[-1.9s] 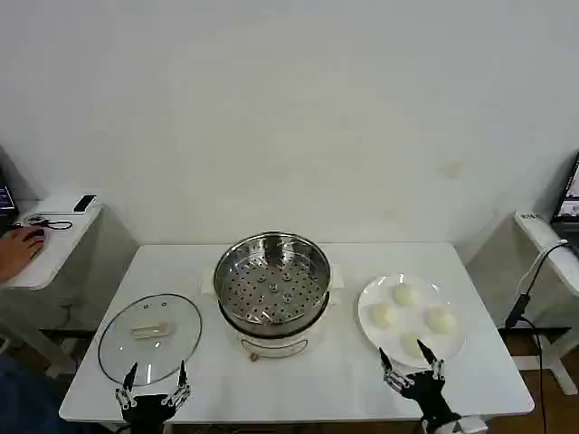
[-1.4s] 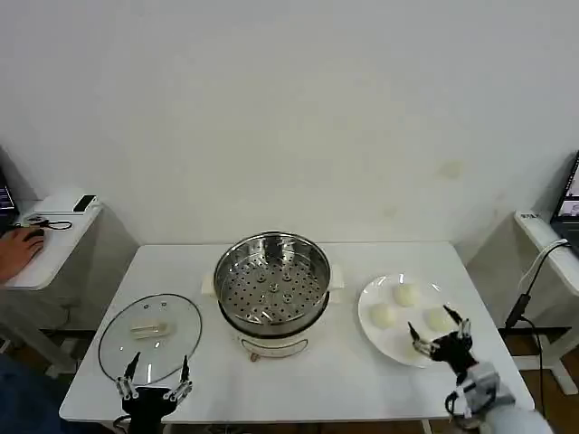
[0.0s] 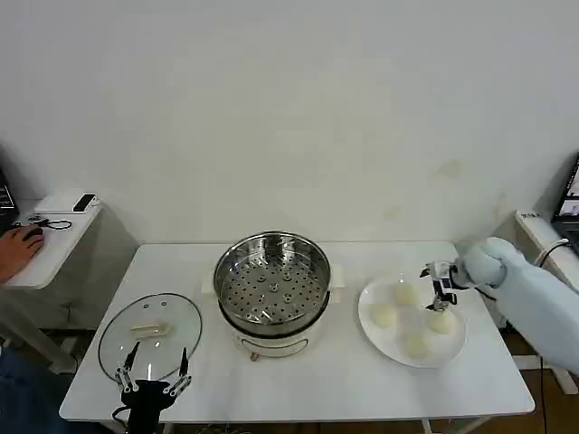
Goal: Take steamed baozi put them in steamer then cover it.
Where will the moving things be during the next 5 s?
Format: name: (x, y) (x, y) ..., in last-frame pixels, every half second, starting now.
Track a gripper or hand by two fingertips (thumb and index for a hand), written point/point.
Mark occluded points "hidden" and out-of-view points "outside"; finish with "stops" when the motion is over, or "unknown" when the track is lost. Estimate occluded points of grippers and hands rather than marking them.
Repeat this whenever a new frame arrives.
white baozi: (406, 294) (406, 294) (407, 292) (398, 274) (368, 232) (312, 222) (278, 249) (269, 257) stops
human hand: (8, 232)/(27, 226) (6, 233)/(20, 228) stops
robot's left gripper: (145, 341)/(186, 346) (143, 342)/(183, 347) (143, 342)/(184, 347) (146, 341)/(187, 346) (145, 337)/(186, 343) (143, 338)/(183, 343) (141, 340)/(181, 345) (136, 339)/(178, 344) (137, 338)/(178, 342) (135, 330)/(177, 334) (138, 321)/(179, 325)
robot's right gripper: (418, 309)/(413, 283) (411, 311)/(406, 287) (409, 307)/(405, 288) (406, 280)/(402, 260) (363, 235)/(358, 213) (301, 243)/(289, 223) (284, 261)/(266, 248) (276, 267)/(257, 257) (280, 263)/(255, 250) (297, 247)/(275, 226) (374, 270)/(359, 242)

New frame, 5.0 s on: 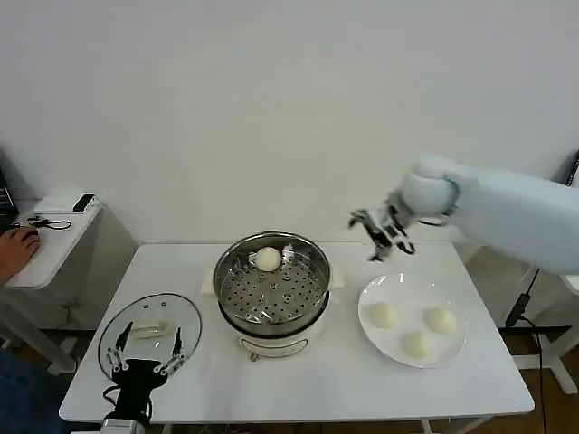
white baozi: (384, 315) (384, 315) (384, 315) (384, 311) (387, 304) (389, 296) (359, 242) (285, 245) (248, 271) (239, 283) (239, 286)
human hand: (5, 234)/(18, 228) (5, 234)/(18, 229) (5, 234)/(18, 229) (5, 234)/(18, 228) (5, 234)/(19, 228) (5, 234)/(19, 227) (5, 233)/(19, 226) (0, 226)/(8, 219) outside outside outside
robot's left gripper: (137, 320)/(179, 325) (135, 318)/(176, 322) (131, 321)/(172, 325) (128, 321)/(170, 325) (127, 321)/(169, 325) (129, 319)/(171, 324) (131, 315)/(173, 320) (129, 312)/(172, 316) stops
robot's right gripper: (379, 273)/(365, 245) (402, 312)/(394, 283) (395, 330)/(388, 302) (384, 330)/(378, 303) (383, 328)/(378, 306) (387, 303)/(383, 281) (345, 253)/(342, 228) (273, 268)/(272, 243) (241, 292)/(240, 268) (236, 300)/(236, 271) (261, 281)/(259, 252)

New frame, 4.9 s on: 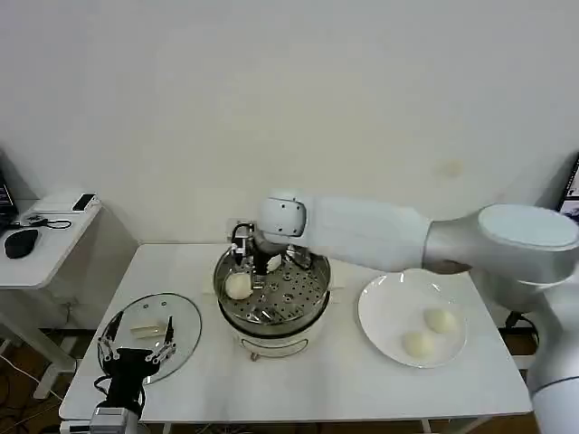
white baozi: (417, 344) (417, 344) (417, 344) (417, 344) (417, 344) (417, 344) (410, 323) (397, 288) (385, 253) (354, 261) (318, 279)
robot's left gripper: (128, 310)/(171, 314) (131, 310)/(174, 315) (138, 313)/(179, 319) (140, 317)/(181, 323) (138, 321)/(178, 326) (138, 321)/(178, 326) (138, 321)/(177, 325) (138, 319)/(178, 324) (137, 316)/(177, 321) (128, 315)/(170, 320) (121, 317)/(163, 321)
robot's right gripper: (252, 286)/(251, 257) (319, 277)/(313, 247) (394, 310)/(385, 279) (429, 350)/(417, 319) (430, 362)/(419, 332) (422, 361)/(413, 332) (419, 360)/(412, 336) (419, 330)/(413, 306) (388, 267)/(381, 243) (318, 257)/(306, 234) (284, 297)/(266, 278)

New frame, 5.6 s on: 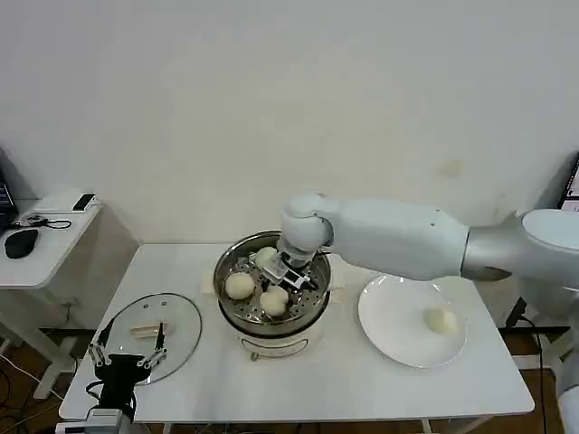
white baozi: (441, 319) (441, 319) (441, 319) (441, 319) (441, 319) (441, 319) (441, 319) (439, 317) (432, 301) (402, 253) (329, 229)
robot's left gripper: (119, 316)/(161, 320) (119, 316)/(162, 319) (120, 314)/(162, 317) (129, 312)/(170, 317) (132, 313)/(173, 319) (133, 314)/(173, 319) (129, 316)/(170, 321) (128, 316)/(169, 321) (129, 314)/(170, 318) (129, 311)/(170, 316) (130, 308)/(171, 313)
robot's right gripper: (283, 316)/(262, 300) (284, 312)/(258, 293) (308, 279)/(287, 254) (385, 284)/(371, 256) (439, 318)/(428, 289) (451, 339)/(442, 310) (446, 336)/(440, 308) (440, 332)/(435, 309) (438, 319)/(433, 296) (398, 266)/(395, 242) (323, 246)/(322, 220)

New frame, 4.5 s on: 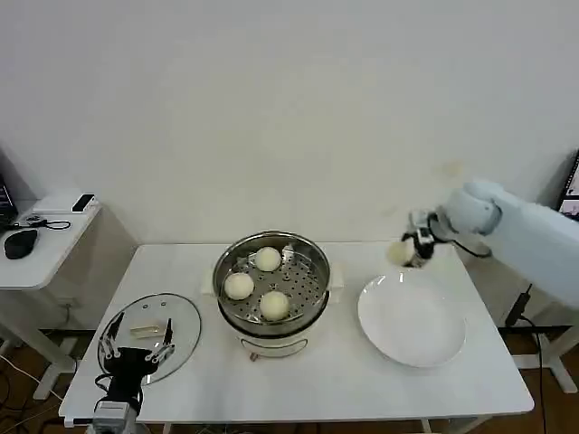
white baozi: (402, 253) (329, 229) (294, 253) (297, 262) (300, 271) stops
robot's left gripper: (129, 311)/(170, 316) (130, 308)/(171, 313) (127, 308)/(168, 313) (127, 307)/(168, 312) (126, 308)/(168, 312) (126, 310)/(167, 313) (123, 314)/(162, 318) (109, 322)/(143, 334) (129, 325)/(146, 343) (138, 320)/(149, 339) (145, 309)/(153, 328)
robot's right gripper: (398, 266)/(395, 242) (323, 246)/(322, 220) (293, 270)/(293, 246) (295, 286)/(295, 258) (295, 281)/(296, 253) (285, 248)/(292, 219) (304, 218)/(325, 191) (406, 231)/(441, 219) (440, 278)/(478, 271) (447, 295)/(486, 289) (447, 306)/(486, 300)

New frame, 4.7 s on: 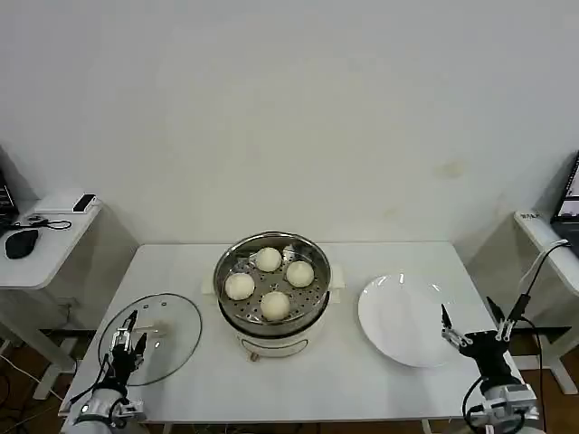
glass lid with cream handle: (150, 339) (148, 337) (145, 335) (143, 333) (131, 319) (119, 289) (175, 278) (217, 273) (244, 276) (271, 278) (271, 278)
robot's left gripper: (142, 316)/(151, 335) (147, 306)/(154, 325) (149, 310)/(149, 310) (147, 309)/(147, 309) (136, 295)/(136, 295) (119, 263)/(119, 263) (168, 246)/(168, 246) (234, 241)/(234, 241) (277, 243)/(277, 243) stops
robot's right gripper: (447, 300)/(485, 294) (446, 308)/(485, 302) (444, 311)/(483, 305) (441, 311)/(480, 304) (439, 313)/(477, 305) (434, 317)/(472, 309) (425, 322)/(463, 313) (411, 323)/(447, 313) (402, 326)/(437, 316) (397, 328)/(431, 318) (393, 329)/(427, 318)

